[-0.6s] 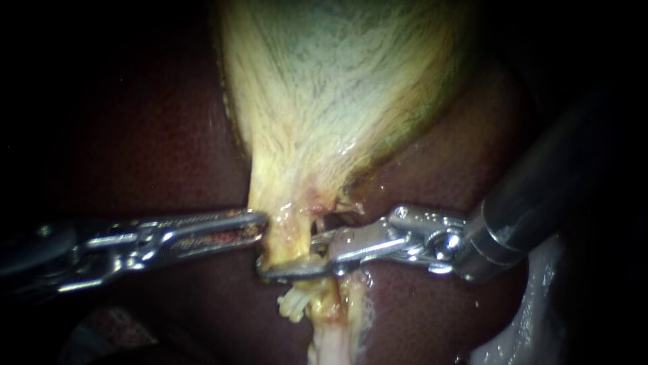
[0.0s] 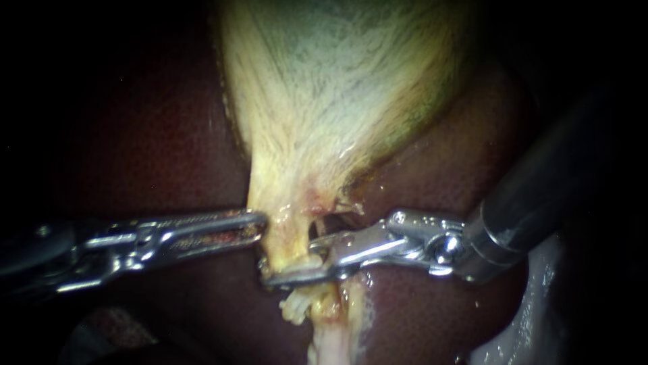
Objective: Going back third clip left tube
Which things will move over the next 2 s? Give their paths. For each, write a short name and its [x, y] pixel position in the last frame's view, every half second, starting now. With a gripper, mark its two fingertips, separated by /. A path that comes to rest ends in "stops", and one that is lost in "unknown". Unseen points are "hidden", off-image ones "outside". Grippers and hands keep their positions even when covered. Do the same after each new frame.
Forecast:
white surgical clip: [294, 267] [294, 264] [294, 264] [299, 262] [314, 257]
left gripper: [266, 216]/[261, 236] [264, 216]/[259, 237] [263, 217]/[258, 238] [273, 217]/[268, 236] [298, 213]/[292, 232]
right gripper: [263, 264]/[265, 284] [288, 238]/[288, 295] [323, 231]/[329, 289] [364, 220]/[373, 278] [372, 208]/[378, 269]

